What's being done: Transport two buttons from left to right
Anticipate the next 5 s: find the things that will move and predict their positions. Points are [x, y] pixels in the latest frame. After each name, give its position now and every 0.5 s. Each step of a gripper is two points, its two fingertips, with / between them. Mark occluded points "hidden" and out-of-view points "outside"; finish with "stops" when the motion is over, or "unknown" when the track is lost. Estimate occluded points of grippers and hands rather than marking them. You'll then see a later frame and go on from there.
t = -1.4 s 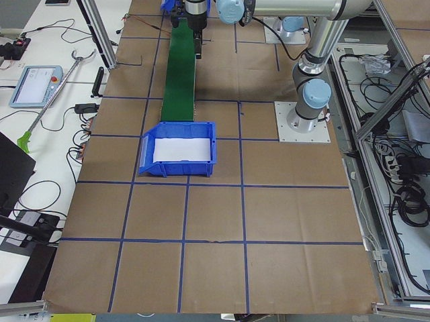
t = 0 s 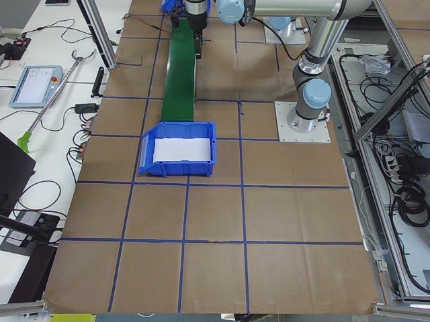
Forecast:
robot's right gripper: outside outside [181, 0]/outside [180, 1]/outside outside outside outside outside outside stops

